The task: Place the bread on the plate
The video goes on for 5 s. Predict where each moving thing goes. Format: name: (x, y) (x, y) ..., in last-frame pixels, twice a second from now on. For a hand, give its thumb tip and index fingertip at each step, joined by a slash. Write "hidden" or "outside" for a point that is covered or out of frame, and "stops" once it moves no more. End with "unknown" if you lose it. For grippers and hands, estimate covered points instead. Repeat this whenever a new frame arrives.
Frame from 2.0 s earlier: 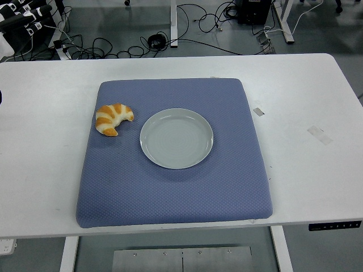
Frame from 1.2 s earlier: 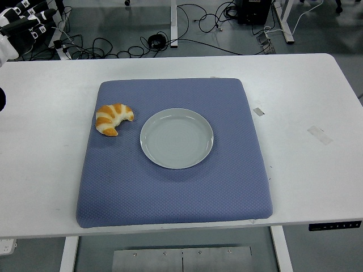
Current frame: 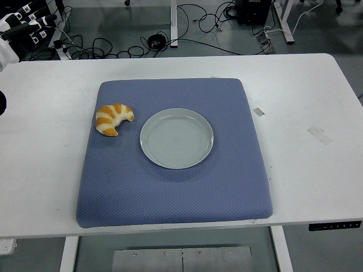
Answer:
black and white robot hand: (57, 16)/(41, 2) (71, 29)/(57, 10) (87, 31)/(75, 4) (109, 47)/(105, 12) (114, 78)/(120, 38) (109, 99)/(117, 63) (113, 121)/(119, 87) (114, 125)/(120, 92) (119, 127)/(125, 98) (119, 124)/(126, 104) (119, 124)/(126, 107)

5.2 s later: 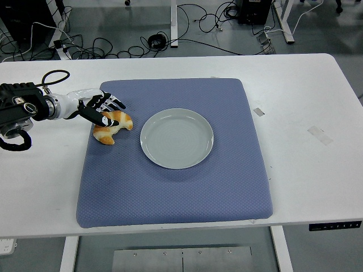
croissant: (112, 126) (111, 129) (110, 128) (112, 119) (135, 107) (164, 111) (167, 122) (167, 130) (171, 133) (173, 139) (174, 140)
black and white robot hand: (119, 124)/(125, 108) (119, 122)/(125, 110) (118, 121)/(124, 111) (119, 112)/(124, 104) (142, 99)/(148, 91) (172, 103)/(179, 95) (176, 115)/(182, 107) (176, 123)/(182, 115) (179, 125)/(186, 116) (178, 127)/(186, 113) (178, 126)/(187, 106)

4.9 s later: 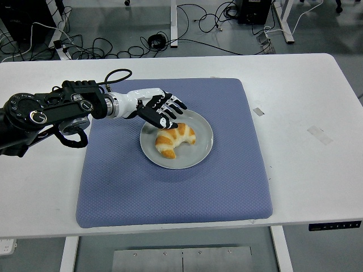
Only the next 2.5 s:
black and white robot hand: (178, 126)/(187, 109) (180, 125)/(189, 90) (177, 111)/(182, 75) (168, 82)/(167, 46) (155, 66)/(148, 33) (149, 61)/(140, 31)

